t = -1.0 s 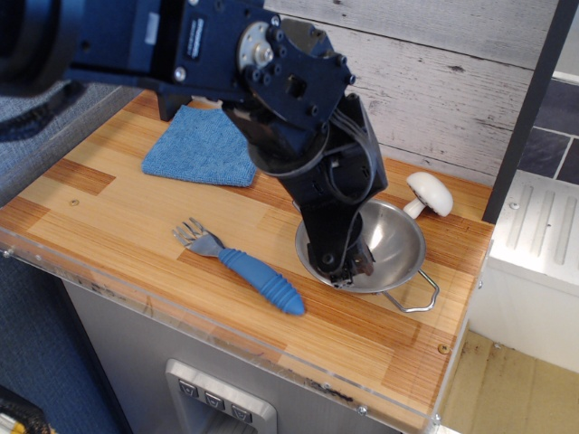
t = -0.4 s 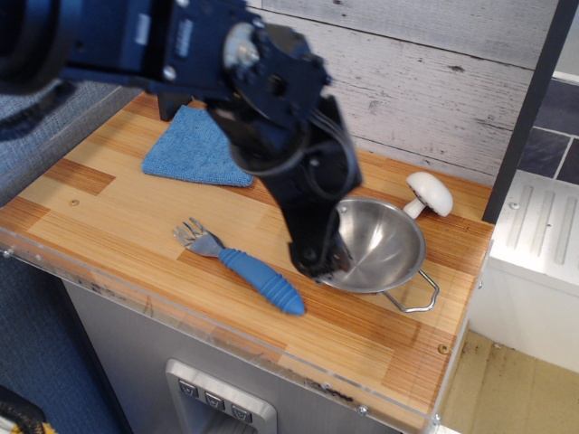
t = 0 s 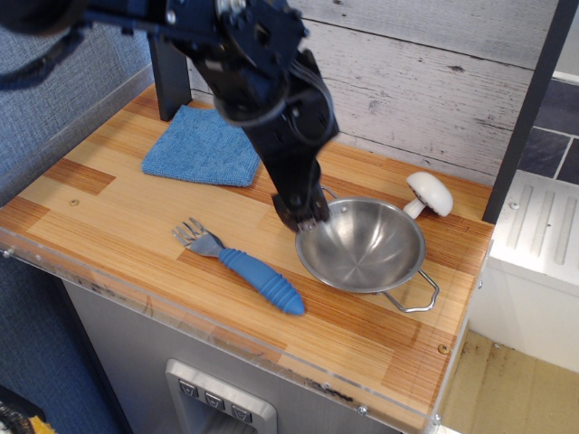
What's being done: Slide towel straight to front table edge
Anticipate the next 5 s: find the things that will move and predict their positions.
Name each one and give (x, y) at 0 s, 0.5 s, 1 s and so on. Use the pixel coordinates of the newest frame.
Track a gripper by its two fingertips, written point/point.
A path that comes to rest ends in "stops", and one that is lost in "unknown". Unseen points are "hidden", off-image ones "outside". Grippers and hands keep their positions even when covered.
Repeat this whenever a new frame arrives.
blue folded towel: (211, 147) (211, 147) (211, 147) (211, 147) (211, 147) (211, 148) (204, 156) (159, 178) (124, 194) (110, 207) (106, 212)
black robot gripper: (305, 226)/(283, 210) (280, 176)/(255, 146) (230, 155)/(196, 114) (234, 156)/(204, 119) (239, 157)/(211, 125) (240, 172)/(213, 143) (234, 184)/(207, 154) (188, 207)/(160, 174) (153, 225)/(123, 192) (140, 234)/(107, 199) (132, 231)/(98, 195)

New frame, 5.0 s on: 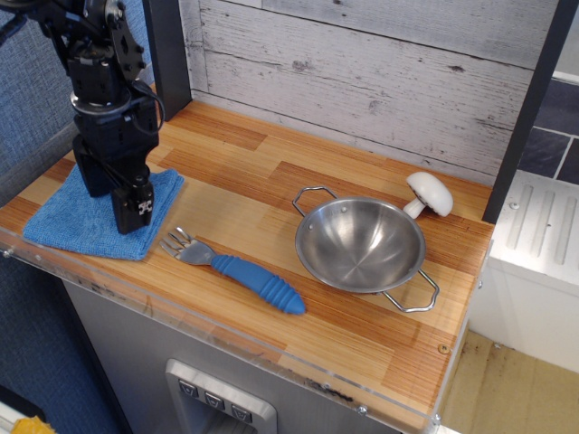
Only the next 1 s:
black robot gripper: (132, 231)/(98, 195) (115, 197)/(77, 158) (78, 171)/(38, 124)

